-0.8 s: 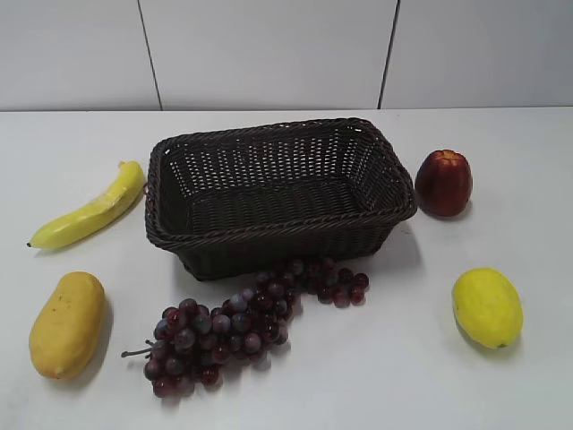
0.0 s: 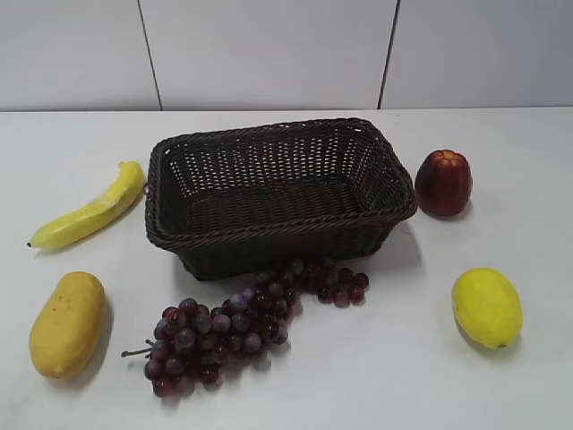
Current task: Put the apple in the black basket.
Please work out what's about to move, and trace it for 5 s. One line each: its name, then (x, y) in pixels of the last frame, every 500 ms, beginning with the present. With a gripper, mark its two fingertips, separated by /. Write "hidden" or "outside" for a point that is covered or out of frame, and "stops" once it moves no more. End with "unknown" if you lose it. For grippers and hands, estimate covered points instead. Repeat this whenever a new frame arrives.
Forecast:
dark red apple: (444, 183) (444, 183) (444, 183) (444, 183) (444, 183) (444, 183) (450, 167) (420, 161) (363, 171) (306, 181) (294, 186)
black robot gripper: outside outside (486, 114)/(546, 110) (464, 129)/(520, 122) (436, 150)/(486, 139) (425, 173)/(471, 158) (431, 166)/(476, 150) (401, 160)/(447, 144) (344, 172)/(390, 155) (287, 183)/(333, 165) (285, 142)/(333, 121)

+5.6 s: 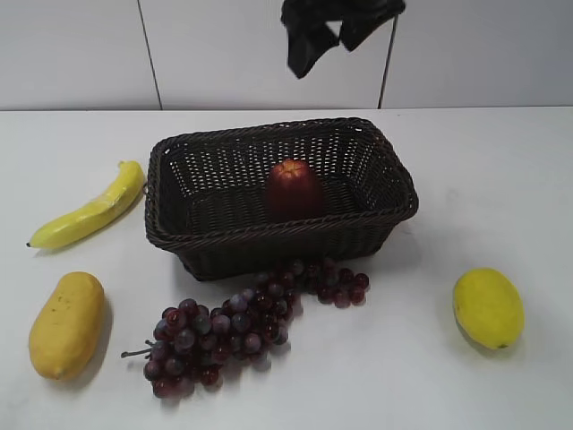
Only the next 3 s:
black robot gripper: (299, 78)/(350, 51) (521, 51)/(564, 30) outside outside outside outside outside

